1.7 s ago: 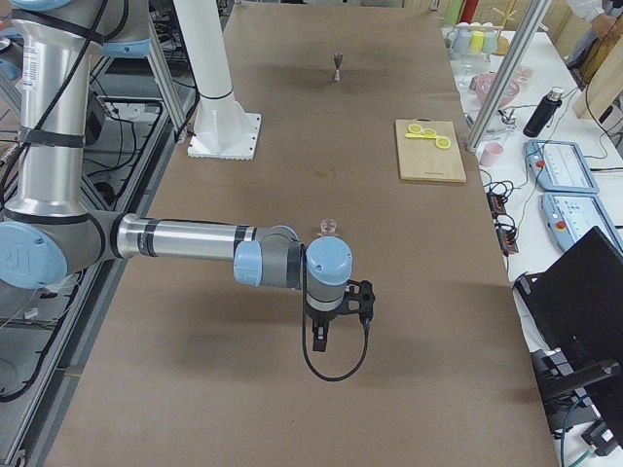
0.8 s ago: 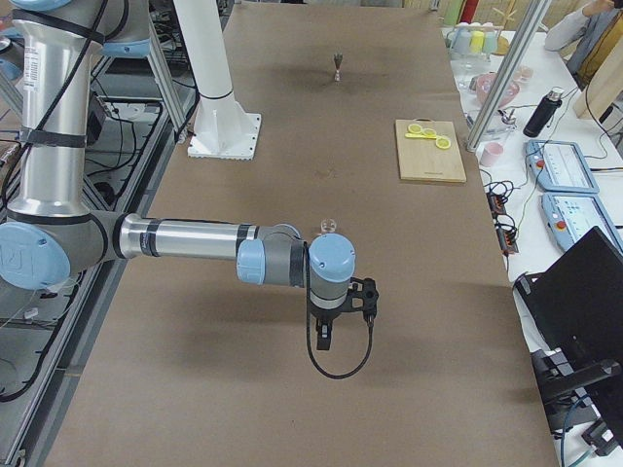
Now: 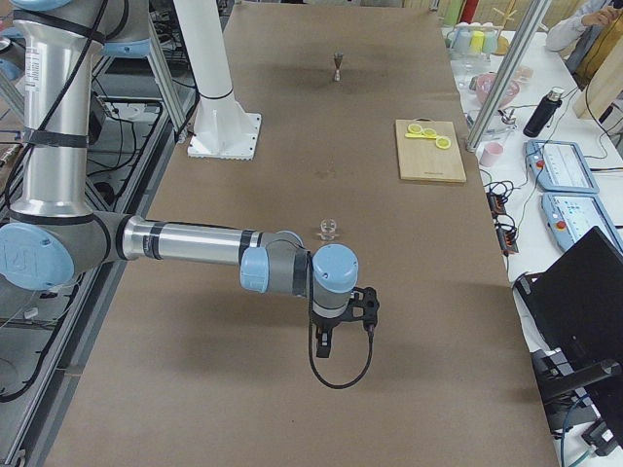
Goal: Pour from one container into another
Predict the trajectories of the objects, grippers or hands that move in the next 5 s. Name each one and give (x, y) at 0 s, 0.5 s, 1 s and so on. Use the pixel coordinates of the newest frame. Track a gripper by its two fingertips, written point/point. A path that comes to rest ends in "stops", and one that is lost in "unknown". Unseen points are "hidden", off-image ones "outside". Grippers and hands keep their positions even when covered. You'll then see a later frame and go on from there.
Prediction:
robot's left gripper: outside/(347, 3) outside/(353, 1) (345, 2)/(348, 8) (338, 10)/(342, 15) (330, 21)/(333, 26) (319, 24)/(321, 31) (316, 28)/(315, 35) (325, 30)/(323, 38) (328, 40)/(328, 47) (328, 53)/(329, 60) (330, 60)/(331, 67)
robot's right gripper: (323, 314)/(322, 349) (330, 310)/(331, 345) (339, 303)/(344, 337) (339, 289)/(345, 322) (339, 278)/(348, 311) (341, 263)/(353, 294) (336, 245)/(351, 272) (332, 230)/(350, 255) (331, 224)/(350, 247) (325, 220)/(345, 242) (317, 225)/(338, 246)

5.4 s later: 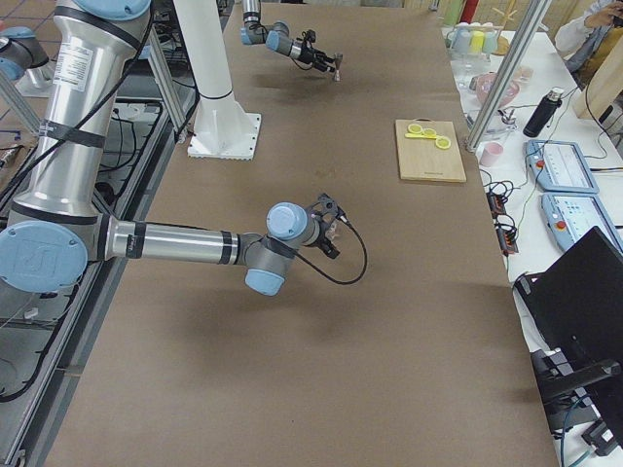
steel jigger: (338, 67) (338, 67) (339, 67) (340, 66) (346, 67) (358, 70) (371, 72) (375, 78) (374, 87) (372, 96) (364, 101)
robot's left gripper: (332, 63)/(333, 71) (335, 62)/(337, 71) (338, 64)/(340, 72) (341, 70)/(342, 74) (347, 66)/(347, 68) (357, 58)/(357, 61) (374, 68)/(372, 71) (388, 94)/(386, 96) (387, 102)/(384, 104) (377, 106)/(374, 108) (364, 111)/(361, 113)
robot's right gripper: (314, 229)/(334, 249) (315, 224)/(332, 244) (319, 220)/(334, 241) (321, 218)/(336, 237) (320, 221)/(335, 239) (322, 221)/(338, 239) (324, 220)/(340, 238) (325, 222)/(341, 239) stops

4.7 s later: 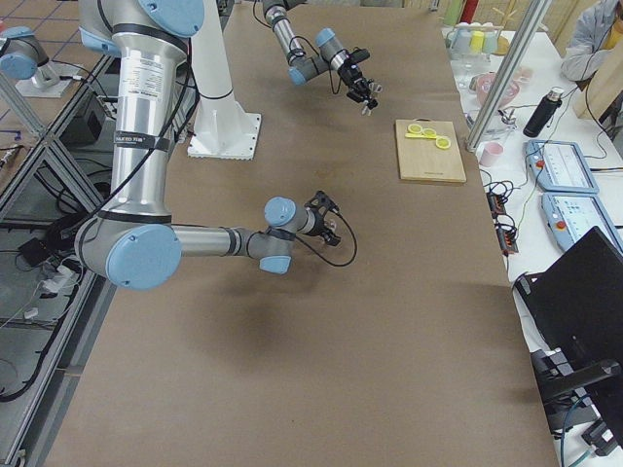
clear glass measuring cup: (328, 230) (328, 230) (328, 230) (328, 230) (328, 229) (329, 228) (329, 226) (330, 223) (332, 220) stops
steel jigger: (372, 99) (359, 102) (345, 105) (349, 107) (354, 107) (357, 106) (359, 105) (361, 105) (363, 105) (364, 107) (360, 114)
robot's left gripper: (375, 107)/(371, 109) (354, 114)/(350, 116) (347, 115)/(343, 117) (355, 114)/(351, 116) (359, 117)/(355, 119) (360, 115)/(357, 117) (363, 112)/(360, 115) (367, 110)/(364, 113) (370, 112)/(367, 115) (371, 112)/(368, 115) (369, 121)/(365, 124)
robot's right gripper: (325, 224)/(339, 240) (326, 226)/(339, 238) (326, 226)/(338, 238) (326, 227)/(338, 238) (326, 227)/(337, 238) (327, 228)/(337, 236) (328, 226)/(337, 235) (328, 220)/(337, 228) (329, 216)/(339, 224) stops

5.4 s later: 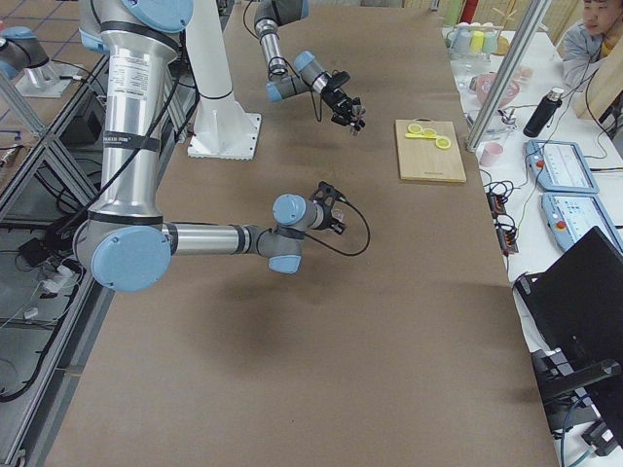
clear glass measuring cup: (336, 218) hidden hidden hidden hidden hidden (354, 148) (359, 140) (363, 133) (362, 129) (362, 126)
robot's right gripper: (333, 219)/(343, 226) (331, 215)/(342, 221) (333, 199)/(345, 205) (344, 184)/(357, 189) (348, 171)/(361, 175) (345, 160)/(359, 163) (348, 146)/(362, 149) (353, 139)/(368, 140) (357, 136)/(371, 137) (357, 133)/(371, 133) (356, 130)/(370, 130)

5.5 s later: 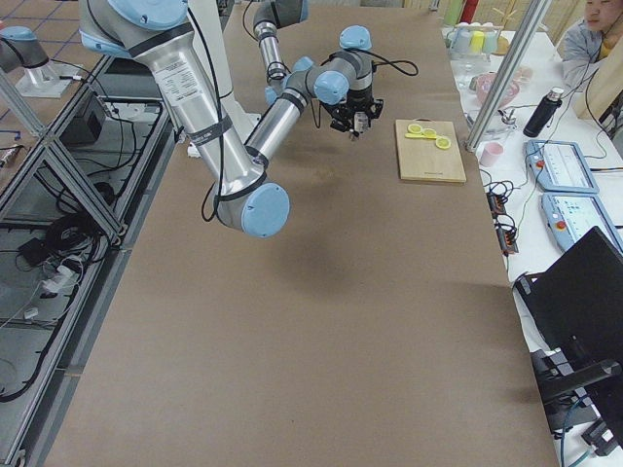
clear glass measuring cup: (361, 123) (360, 121) (359, 119) (360, 118) (362, 118) (364, 118) (362, 116) (360, 114) (358, 112) (359, 109) (360, 107)
robot's right gripper: (355, 126)/(369, 126) (353, 125)/(367, 125) (353, 124)/(367, 124) (354, 123)/(367, 123) (356, 125)/(369, 125) (357, 126)/(371, 126) (355, 126)/(369, 126) (354, 125)/(368, 125) (351, 120)/(365, 120) (348, 115)/(362, 115) (353, 111)/(367, 111)

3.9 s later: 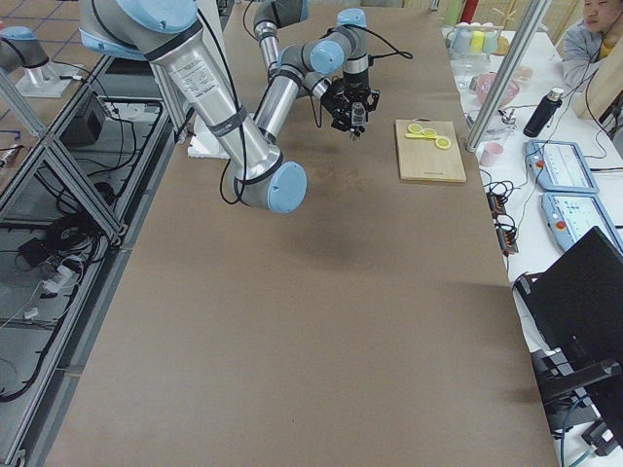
clear glass measuring cup: (358, 113) (359, 110) (360, 107) (360, 112) (360, 125) (360, 138) (358, 152) (356, 161) hidden hidden hidden
steel jigger: (355, 125) (357, 125) (358, 124) (367, 115) (381, 97) (396, 79) (394, 72) (389, 68) (388, 65) (388, 62) (383, 64)
robot's left gripper: (363, 132)/(359, 135) (363, 132)/(359, 135) (364, 132)/(360, 135) (373, 125)/(370, 129) (395, 105)/(392, 108) (409, 84)/(406, 87) (399, 79)/(396, 82) (393, 71)/(389, 74) (390, 74)/(387, 76) (394, 66)/(392, 69) (383, 71)/(382, 74)
robot's right gripper: (352, 122)/(366, 122) (348, 115)/(362, 116) (352, 112)/(366, 112) (355, 114)/(369, 114) (356, 128)/(370, 128) (354, 142)/(368, 142) (354, 148)/(368, 151) (350, 166)/(363, 170) (345, 188)/(359, 191) (344, 207)/(357, 210) (340, 222)/(353, 225)

